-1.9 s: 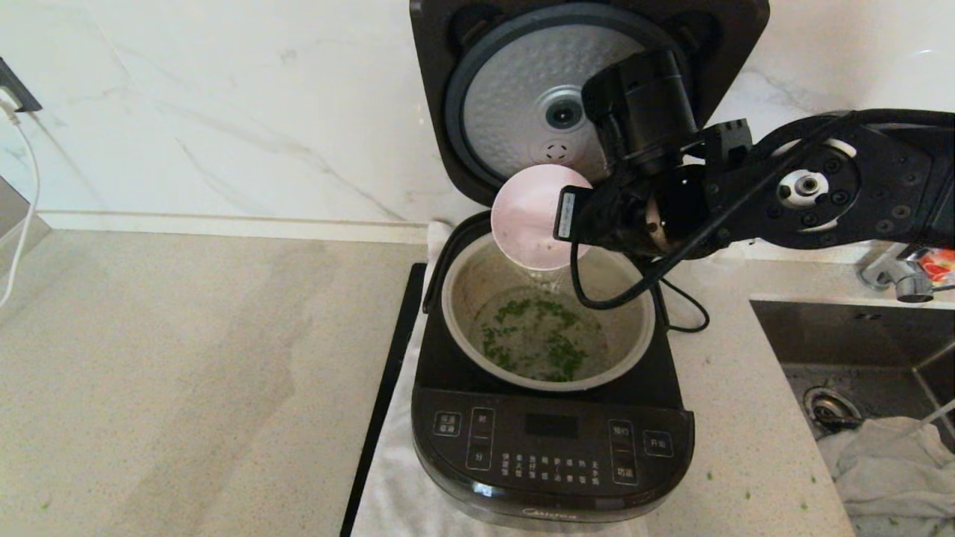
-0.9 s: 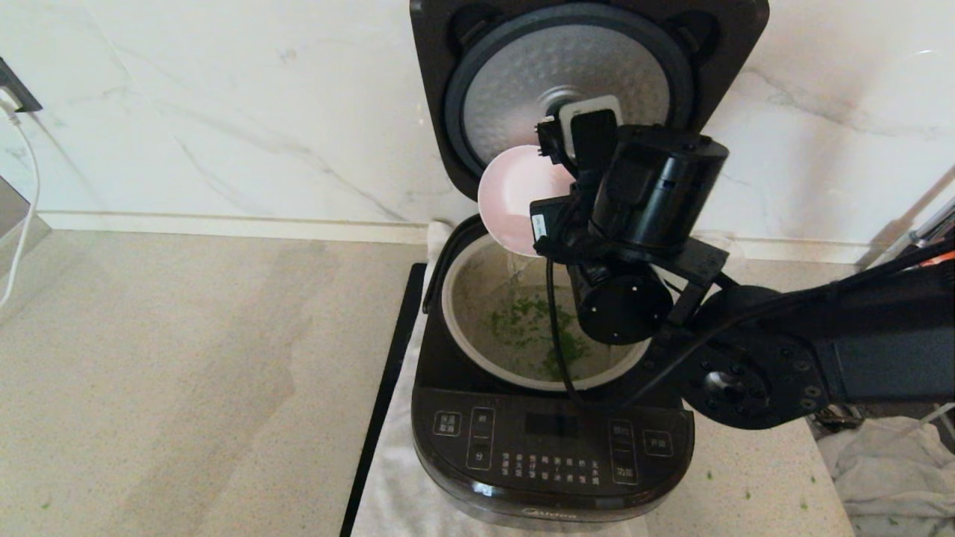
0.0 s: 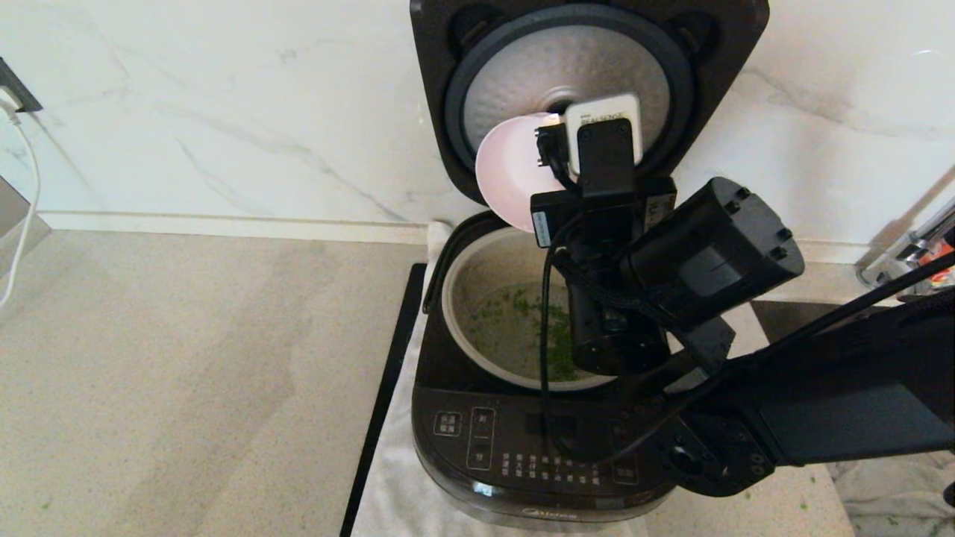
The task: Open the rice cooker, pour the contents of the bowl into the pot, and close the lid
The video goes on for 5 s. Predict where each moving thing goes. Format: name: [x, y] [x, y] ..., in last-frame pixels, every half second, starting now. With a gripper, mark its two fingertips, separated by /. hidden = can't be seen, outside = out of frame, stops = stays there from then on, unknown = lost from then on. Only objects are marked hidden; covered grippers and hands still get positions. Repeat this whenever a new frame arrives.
pink bowl: [534, 173] [534, 191] [605, 215] [687, 242] [858, 315] [838, 470] [783, 490] [765, 480] [758, 461] stops
robot's right gripper: [596, 154]/[598, 154] [593, 169]/[596, 168] [631, 160]/[634, 159] [732, 222]/[735, 221] [878, 309]/[880, 309] [856, 481]/[859, 482] [807, 491]/[809, 492] [792, 486]/[794, 487] [787, 470]/[789, 471] [773, 454]/[817, 473] [830, 416]/[866, 434]

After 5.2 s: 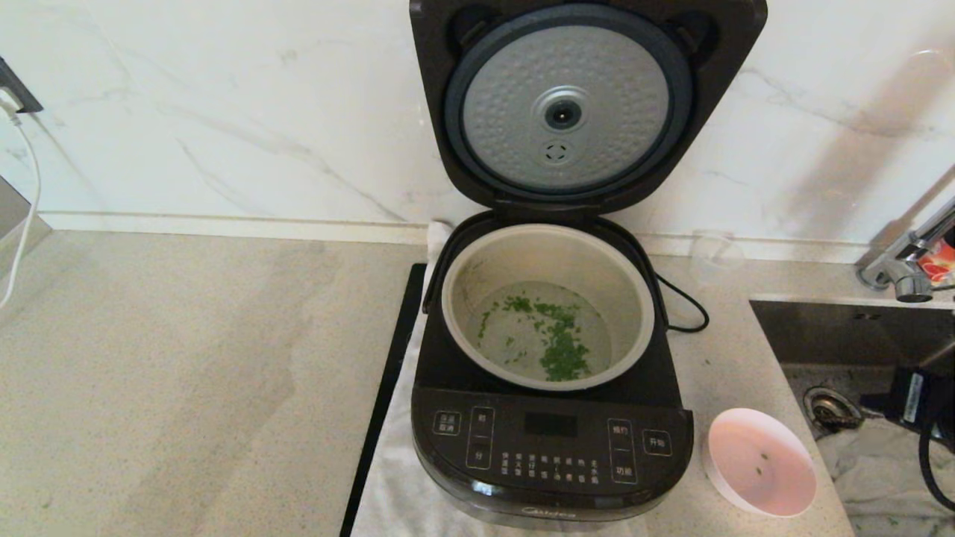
robot's right gripper: [867, 398]/[870, 399] [947, 368]/[949, 368] outside outside outside outside outside outside outside outside outside

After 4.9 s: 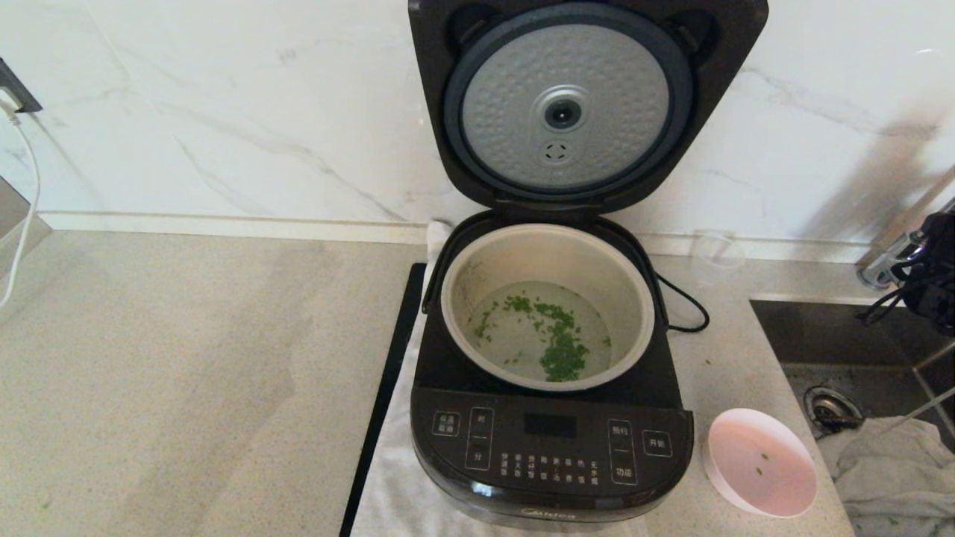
robot's right gripper: outside outside outside outside [909, 274]/[910, 274] [881, 146]/[883, 146] [809, 68]/[810, 69] [761, 36]/[761, 38] [730, 32]/[730, 33] [715, 30]/[715, 31] [714, 60]/[714, 62]

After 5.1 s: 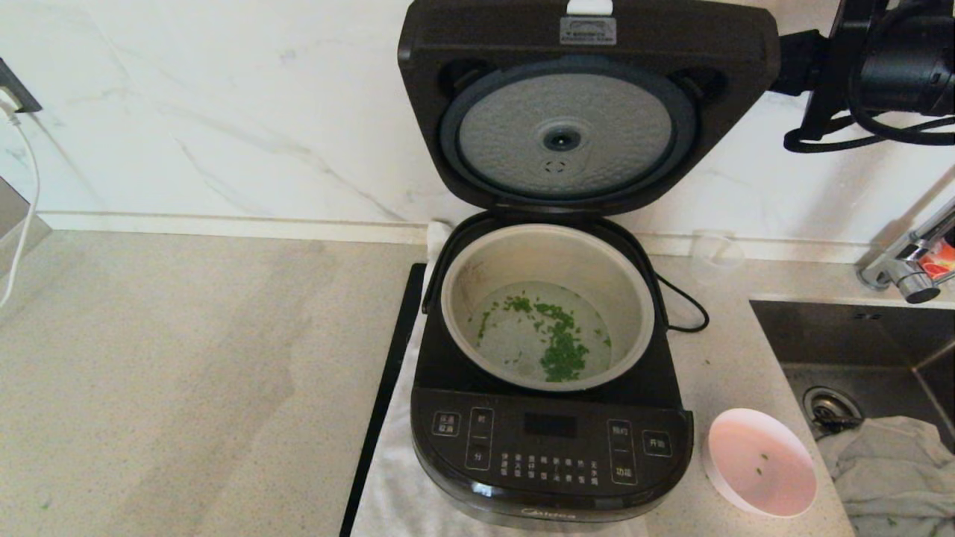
rice cooker lid: [579, 100] [581, 207] [570, 251] [569, 257] [567, 262] [566, 264] [563, 276] [560, 286] [559, 290] [553, 302] [550, 307]
robot's left gripper: outside outside outside outside outside outside [266, 169]/[267, 168] [393, 191]/[394, 190] [449, 240]/[450, 239] [461, 288]/[462, 287] [459, 335]/[459, 335]
robot's right gripper: [712, 71]/[711, 73] [663, 168]/[663, 170] [659, 214]/[659, 215] [661, 224]/[661, 225] [658, 230]/[658, 231] [655, 233]/[655, 234] [657, 260]/[657, 261] [664, 284]/[665, 285] [666, 301]/[666, 302] [670, 327]/[670, 328] [670, 346]/[670, 347]

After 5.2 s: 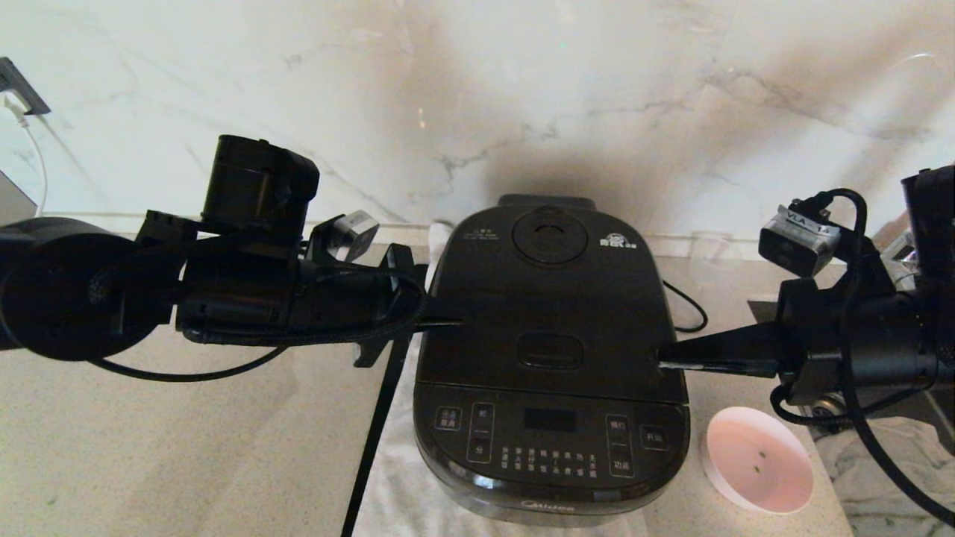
robot's left gripper: [457, 333]/[458, 332] [409, 205]/[409, 204] [162, 165]/[163, 164] outside outside outside outside stops
robot's right gripper: [671, 347]/[672, 348] [731, 273]/[731, 274] [855, 240]/[856, 241] [952, 322]/[953, 322] [924, 379]/[925, 379] [909, 392]/[910, 392] [890, 405]/[891, 405] [793, 448]/[793, 448] [712, 466]/[713, 465] [667, 473]/[668, 472] [654, 468]/[655, 467]

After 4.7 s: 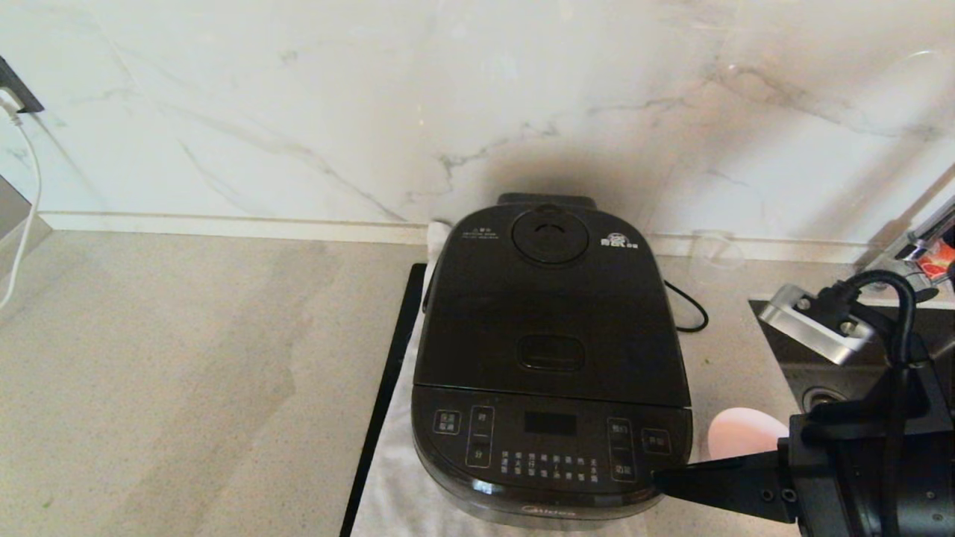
robot's right gripper: [659, 468]/[660, 467] [653, 468]/[654, 467] [663, 462]/[664, 461] [677, 456]/[678, 455] [684, 448]/[685, 448] [691, 433]/[692, 433] [692, 425]/[693, 425] [681, 419]/[681, 419] [673, 418]/[673, 418] [669, 424]/[670, 424] [669, 427]/[670, 427]

